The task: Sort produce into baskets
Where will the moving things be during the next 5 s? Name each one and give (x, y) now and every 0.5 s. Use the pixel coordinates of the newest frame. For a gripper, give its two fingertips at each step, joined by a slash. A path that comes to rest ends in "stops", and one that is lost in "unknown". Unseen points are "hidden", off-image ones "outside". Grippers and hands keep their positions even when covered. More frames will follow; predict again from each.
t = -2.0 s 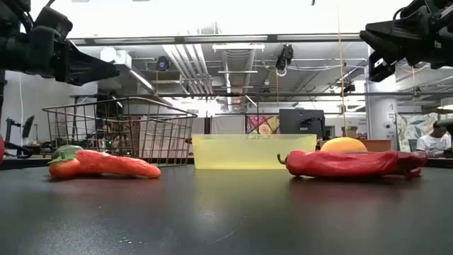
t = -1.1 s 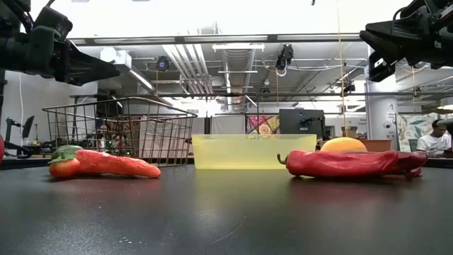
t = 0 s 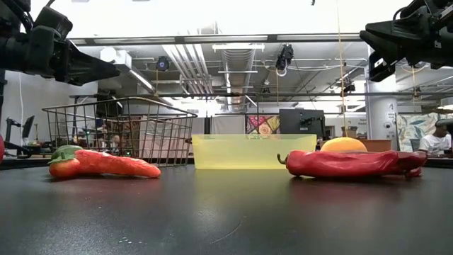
left gripper: (119, 72)/(119, 69) (119, 72)/(119, 69) (119, 72)/(119, 69) (119, 72)/(119, 69) (118, 65)/(122, 69) (116, 43)/(128, 64) (112, 18)/(123, 45) (122, 21)/(132, 47) (111, 35)/(124, 51) (123, 84)/(127, 78) (125, 110)/(131, 102)
right gripper: (365, 27)/(360, 34) (365, 27)/(360, 34) (365, 27)/(360, 34) (365, 27)/(360, 34) (365, 26)/(360, 34) (365, 24)/(360, 32) (365, 20)/(360, 28) (362, 18)/(357, 26) (359, 16)/(355, 25) (355, 1)/(350, 9) (347, 5)/(341, 15)

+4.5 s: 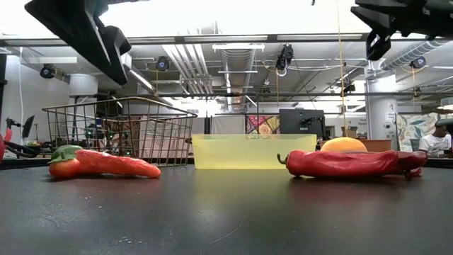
orange carrot: (111, 164) (111, 164) (111, 164) (111, 164) (109, 164) (106, 164) (121, 152) (162, 120) (210, 91) (249, 72) (251, 99)
small red tomato: (64, 169) (64, 169) (64, 169) (64, 169) (60, 169) (57, 169) stops
left gripper: (123, 84)/(127, 78) (125, 110)/(131, 102) (126, 137)/(135, 127) (128, 164)/(139, 151) (131, 170)/(139, 158) (134, 174)/(139, 164) (152, 156)/(155, 148) (190, 117)/(191, 111) (230, 79)/(229, 74) (262, 56)/(260, 51) (262, 89)/(259, 85)
right gripper: (355, 1)/(350, 9) (347, 5)/(341, 15) (339, 8)/(332, 21) (331, 12)/(323, 28) (332, 15)/(324, 30) (333, 16)/(325, 31) (333, 16)/(325, 31) (334, 14)/(326, 29) (337, 7)/(327, 23) (340, 2)/(329, 19) (341, 7)/(330, 23)

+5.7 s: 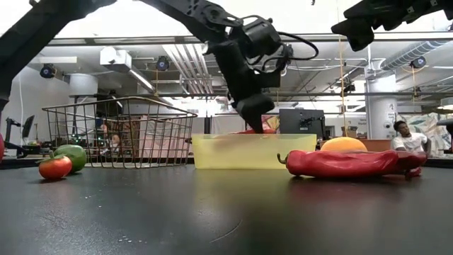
orange carrot: (253, 137) (256, 145) (258, 153) stops
yellow mango: (344, 151) (344, 151) (344, 151) (344, 151) (344, 151) (344, 151) (344, 151) (342, 151) (339, 147) (322, 114) (262, 28)
left gripper: (260, 137)/(258, 133) (264, 112)/(260, 108) (267, 88)/(262, 83) (250, 51)/(246, 55) (213, 19)/(211, 31) (164, 6)/(165, 15) (151, 3)/(149, 15) (155, 5)/(150, 20) (155, 7)/(151, 22) (160, 10)/(157, 23) (178, 0)/(177, 8)
right gripper: (343, 14)/(331, 29) (343, 14)/(331, 30) (343, 15)/(331, 30) (339, 28)/(328, 43) (339, 49)/(329, 64) (352, 71)/(340, 83) (358, 98)/(341, 105) (359, 130)/(340, 129) (359, 153)/(340, 146) (338, 117)/(326, 112) (268, 27)/(267, 32)

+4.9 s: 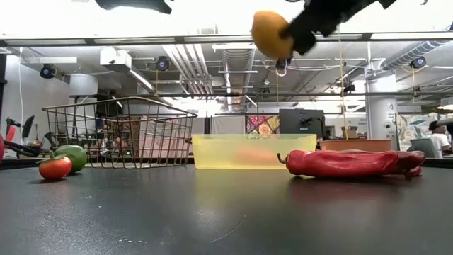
yellow mango: (273, 35) (240, 16) (234, 13) (220, 18) (196, 25) (161, 64) (126, 103) (115, 131) (125, 138) (129, 144) (132, 149)
left gripper: (173, 0)/(171, 12) (204, 0)/(207, 5) (223, 0)/(226, 4) (216, 4)/(217, 7) (200, 10)/(198, 13) (168, 54)/(165, 54) (135, 99)/(133, 96) (122, 127)/(121, 123) (131, 136)/(131, 130) (135, 132)/(135, 126) (139, 119)/(138, 112)
right gripper: (280, 34)/(278, 38) (246, 16)/(246, 24) (239, 13)/(240, 23) (244, 10)/(242, 26) (252, 4)/(246, 30) (255, 13)/(250, 38) (258, 21)/(254, 45) (260, 25)/(256, 48) (260, 28)/(256, 51) (260, 31)/(258, 53) (260, 34)/(258, 56)

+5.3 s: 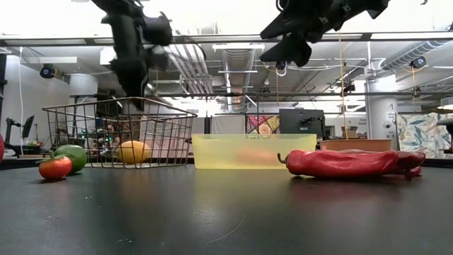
left gripper: (141, 110)/(139, 103) (145, 69)/(145, 72) (149, 28)/(151, 41) (130, 23)/(140, 43) (122, 28)/(133, 50) (124, 33)/(133, 54) (126, 33)/(134, 53) (127, 34)/(135, 53) stops
right gripper: (260, 35)/(259, 58) (268, 19)/(265, 47) (275, 4)/(272, 35) (297, 5)/(293, 38) (384, 37)/(347, 44) (446, 85)/(418, 77) (452, 116)/(448, 109) (452, 138)/(451, 131) (452, 148)/(452, 142) (452, 142)/(452, 137) (452, 135)/(452, 132)

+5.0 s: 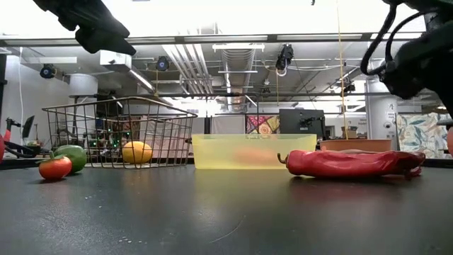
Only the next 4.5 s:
round orange fruit: (452, 142) (367, 59) (253, 1) (219, 1) (200, 1) (200, 1) (200, 1) (170, 27) (136, 55) (139, 85)
left gripper: (130, 35)/(136, 53) (134, 23)/(142, 43) (148, 0)/(151, 22) (164, 0)/(167, 10) (188, 0)/(190, 0) (199, 0)/(198, 1) (199, 0)/(198, 0) (169, 22)/(168, 23) (136, 50)/(136, 47) (139, 80)/(139, 76)
right gripper: (452, 135)/(452, 132) (347, 45)/(382, 47) (248, 0)/(258, 0) (218, 0)/(226, 0) (202, 0)/(208, 0) (202, 0)/(207, 0) (202, 0)/(207, 0) (215, 0)/(221, 11) (226, 0)/(232, 23) (224, 4)/(233, 30)

